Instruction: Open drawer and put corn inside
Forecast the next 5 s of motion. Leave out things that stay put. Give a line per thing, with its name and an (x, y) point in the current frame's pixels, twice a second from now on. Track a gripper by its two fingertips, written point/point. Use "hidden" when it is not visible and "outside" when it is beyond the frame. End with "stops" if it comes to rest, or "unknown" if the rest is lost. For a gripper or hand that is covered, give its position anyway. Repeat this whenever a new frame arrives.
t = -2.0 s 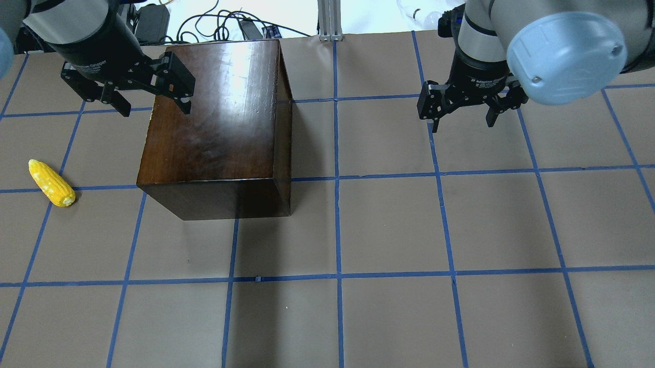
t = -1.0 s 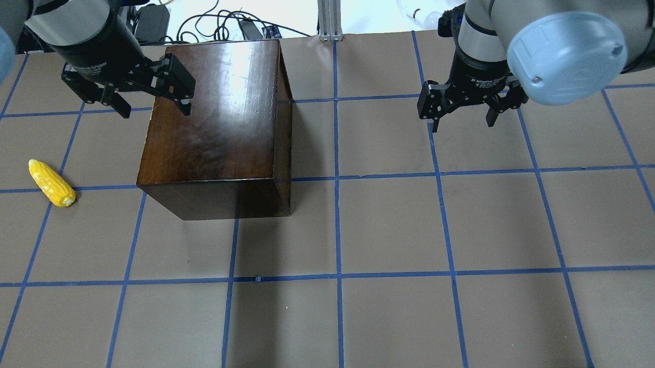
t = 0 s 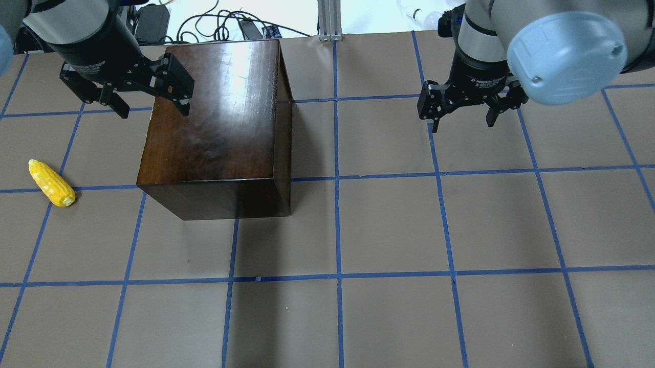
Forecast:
robot's left gripper: (130, 113)/(185, 110) (128, 108)/(183, 105) (137, 128)/(190, 126) (122, 125)/(171, 121) (82, 121)/(126, 119) (82, 122)/(121, 120) (103, 120)/(138, 117) (111, 125)/(144, 121) (119, 125)/(151, 119) stops

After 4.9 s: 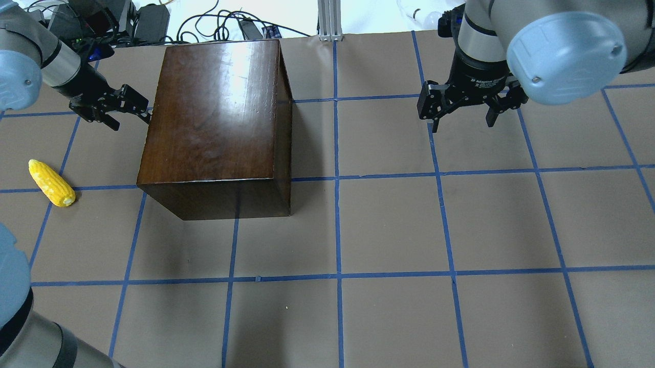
wooden drawer with dark front: hidden hidden hidden (196, 129) (195, 129) (193, 129) (186, 129) (180, 130) (174, 130) (169, 131) (164, 131)
robot's left gripper: (121, 127)/(152, 121) (125, 128)/(155, 122) (128, 130)/(158, 123) (127, 133)/(156, 125) (129, 133)/(157, 124) (124, 135)/(153, 126) (116, 134)/(144, 124) (108, 136)/(137, 125) (103, 137)/(132, 127) (97, 139)/(126, 128) (91, 141)/(119, 130)

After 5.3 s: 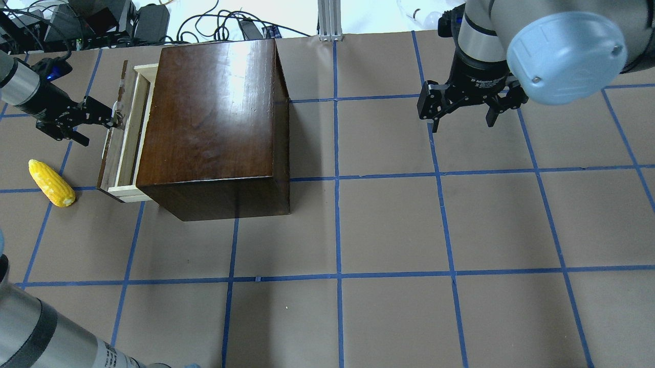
robot's left gripper: (90, 141)/(119, 130) (86, 142)/(115, 130) (84, 142)/(112, 130) (83, 142)/(112, 130) (83, 142)/(112, 130) (83, 142)/(112, 130) (80, 142)/(110, 131) (77, 141)/(107, 131) (61, 132)/(93, 122) (26, 143)/(61, 135) (24, 155)/(58, 151)

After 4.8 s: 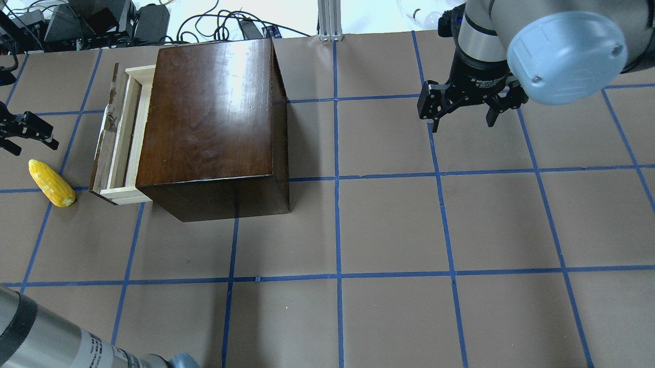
yellow corn cob: (52, 183) (52, 183) (52, 183) (48, 187) (50, 186) (48, 184) (34, 177) (20, 155) (29, 124) (57, 104) (83, 105)
robot's left gripper: (20, 149)/(55, 144) (26, 165)/(59, 161) (33, 178)/(65, 174) (38, 182)/(69, 178) (42, 182)/(69, 179) (48, 180)/(60, 179) (37, 177)/(48, 176) (22, 153)/(32, 153) (32, 112)/(42, 113) (78, 94)/(87, 96) (108, 95)/(118, 96)

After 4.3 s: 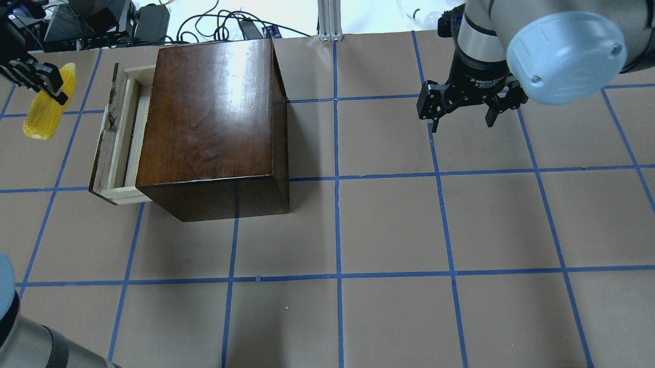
yellow corn cob: (49, 103) (75, 104) (100, 106) (122, 109) (131, 116) (139, 119) (144, 121) stops
robot's left gripper: (64, 95)/(73, 97) (101, 95)/(110, 96) (118, 98)/(128, 99) (112, 99)/(135, 101) (98, 93)/(135, 96) (86, 84)/(125, 88) (90, 79)/(133, 82) (126, 80)/(177, 86) (129, 90)/(186, 96) (124, 96)/(181, 98) (128, 96)/(184, 95)

